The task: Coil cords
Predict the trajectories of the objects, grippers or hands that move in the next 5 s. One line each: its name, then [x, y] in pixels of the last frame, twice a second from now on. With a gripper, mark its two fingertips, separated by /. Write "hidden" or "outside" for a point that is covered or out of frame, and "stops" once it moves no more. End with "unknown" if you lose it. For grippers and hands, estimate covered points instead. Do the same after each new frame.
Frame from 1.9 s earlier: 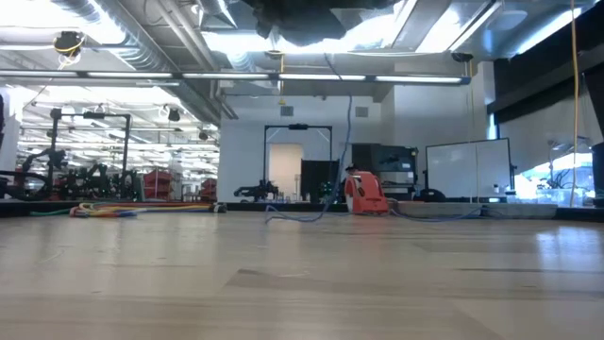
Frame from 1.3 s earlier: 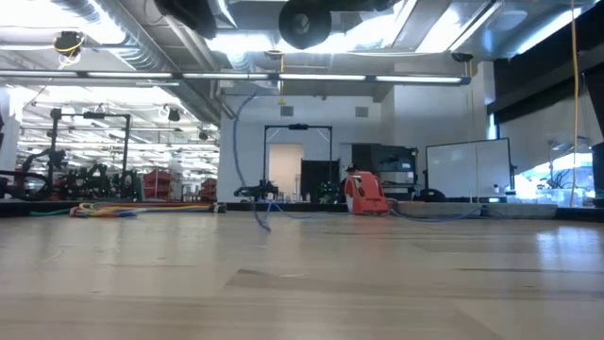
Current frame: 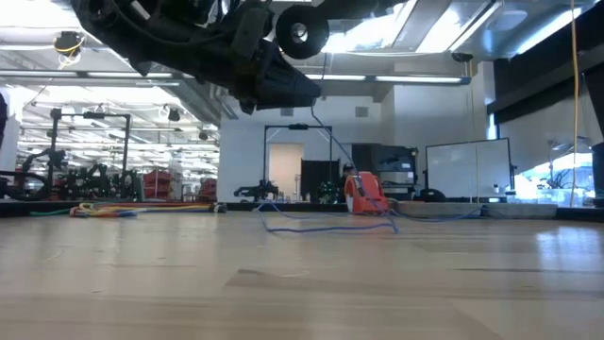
black spool: [302, 32] [302, 32] [299, 25] [297, 35] [287, 45] [277, 52] [276, 43] [274, 35] [280, 31] [297, 36] [314, 41]
blue cord: [354, 208] [354, 208] [332, 206] [299, 200] [294, 196] [294, 195] [285, 199] [276, 203] [269, 205] stops
robot's left gripper: [315, 101]/[319, 94] [318, 114]/[320, 112] [298, 113]/[299, 113] [248, 60]/[248, 60] [261, 15]/[261, 15] [293, 16]/[294, 16] [299, 6]/[299, 4] [298, 21]/[301, 12] [289, 35]/[293, 30] [259, 51]/[261, 47] outside
robot's right gripper: [313, 17]/[313, 17] [312, 16]/[313, 16] [311, 8]/[311, 8] [310, 16]/[310, 16] [300, 46]/[300, 46] [292, 42]/[292, 42] [290, 29]/[290, 30] [287, 18]/[287, 18] [298, 18]/[299, 18] [325, 7]/[325, 7] [330, 27]/[330, 27]

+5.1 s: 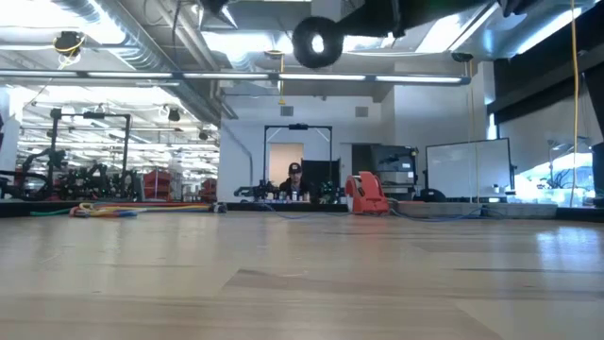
black spool: [317, 42] [318, 45] [313, 35] [310, 27] [298, 38] [286, 51] [289, 43] [290, 34] [300, 15] [304, 8] [304, 6]
blue cord: [266, 202] [236, 212] [254, 215] [275, 215] [275, 214] [274, 213] [277, 214] [282, 215] [286, 214] stops
robot's left gripper: outside [126, 112]/[126, 110] [267, 22]/[267, 19] [297, 22]/[297, 21] [290, 30]/[290, 30] [277, 48]/[277, 48] [280, 39]/[280, 39] [269, 41]/[269, 41] [281, 10]/[281, 10] [284, 2]/[283, 3] outside/[283, 0]
robot's right gripper: [331, 32]/[331, 32] [333, 35]/[333, 35] [325, 25]/[326, 25] [323, 19]/[323, 19] [350, 13]/[353, 14] [342, 84]/[347, 85] [304, 118]/[312, 119] [349, 65]/[352, 67] outside/[369, 8] outside outside

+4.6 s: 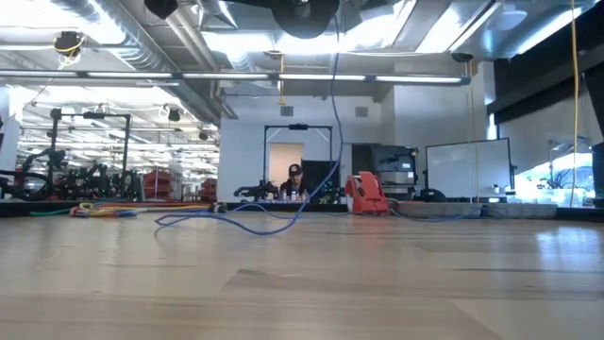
black spool: [305, 7] [304, 5] [311, 4] [329, 3] [324, 12] [321, 16] [320, 9] [316, 15] [302, 53] [296, 62] [292, 46]
blue cord: [287, 213] [287, 213] [283, 209] [274, 198] [307, 195] [308, 194] [301, 203] [271, 206] [272, 204] [282, 196] [285, 192]
robot's left gripper: [283, 1]/[283, 2] outside outside outside/[273, 1] [329, 80]/[339, 74] [336, 97]/[346, 89] [323, 104]/[324, 104] [264, 41]/[264, 41] [277, 14]/[277, 14] [311, 32]/[312, 31] [316, 31]/[317, 31]
robot's right gripper: outside outside outside outside [334, 4]/[334, 4] [334, 5]/[334, 5] outside outside [316, 53]/[316, 53] [311, 53]/[311, 53] [308, 41]/[308, 41]

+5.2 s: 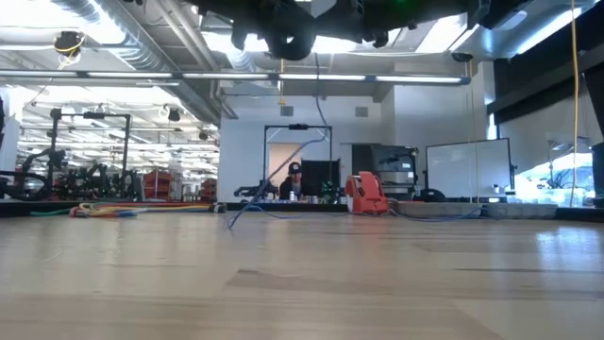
black spool: [290, 36] [289, 25] [287, 17] [284, 13] [281, 8] [280, 7] [280, 10] [280, 10] [278, 8] [279, 39] [275, 76]
blue cord: [283, 191] [265, 201] [247, 211] [235, 213] [244, 206] [262, 202] [268, 202] [268, 202] [253, 204] [250, 207] [260, 207]
robot's left gripper: [318, 26]/[318, 26] [303, 61]/[308, 58] [271, 74]/[274, 71] [160, 107]/[159, 110] [171, 48]/[168, 42] [265, 96]/[270, 89] [288, 116]/[295, 108] [302, 129]/[309, 122] [244, 132]/[244, 132] [200, 41]/[200, 41] outside
robot's right gripper: [308, 31]/[308, 31] [307, 16]/[307, 16] [306, 17]/[306, 18] [302, 3]/[302, 4] [299, 1]/[299, 1] [299, 3]/[299, 3] [299, 5]/[299, 5] [299, 5]/[299, 5] [298, 4]/[298, 4] [299, 30]/[299, 30] [292, 69]/[292, 69]

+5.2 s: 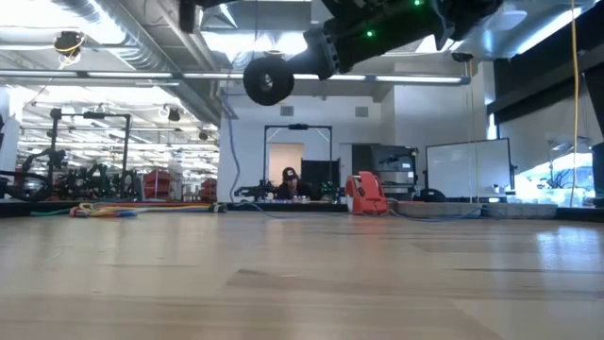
black spool: [268, 81] [259, 69] [259, 51] [267, 28] [279, 6] [280, 3] hidden hidden hidden hidden hidden
blue cord: [264, 206] [269, 203] [271, 202] [271, 201] [270, 200] [271, 199] [277, 200] [282, 201] stops
robot's left gripper: outside [298, 45]/[298, 45] [295, 79]/[295, 79] [277, 111]/[277, 111] [280, 106]/[280, 106] [290, 90]/[290, 90] [293, 86]/[293, 86] [288, 94]/[294, 92] [275, 58]/[281, 53] [290, 37]/[296, 31] [301, 50]/[304, 48]
robot's right gripper: [285, 71]/[285, 71] [277, 64]/[278, 64] [272, 43]/[272, 43] [284, 11]/[284, 11] outside outside outside outside stops

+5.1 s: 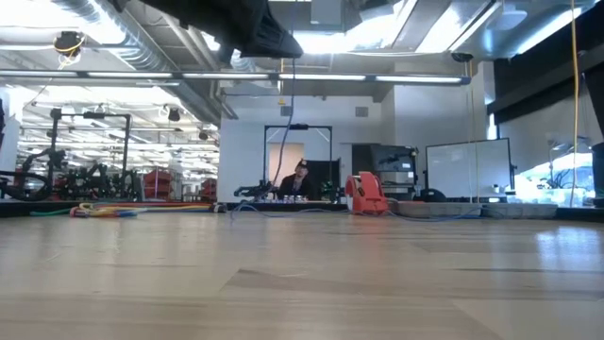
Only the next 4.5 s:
black spool: hidden [299, 9] [281, 36] [264, 26] [260, 5] hidden hidden hidden hidden [277, 21]
blue cord: [283, 198] [271, 204] [269, 204] [274, 203] [280, 202] [288, 201] [300, 201] stops
robot's left gripper: [302, 50]/[302, 50] [238, 45]/[238, 45] outside outside outside outside outside [282, 29]/[282, 29] [229, 11]/[229, 11] outside
robot's right gripper: outside outside [296, 30]/[296, 30] [277, 15]/[277, 15] outside outside outside outside outside [278, 18]/[278, 18]

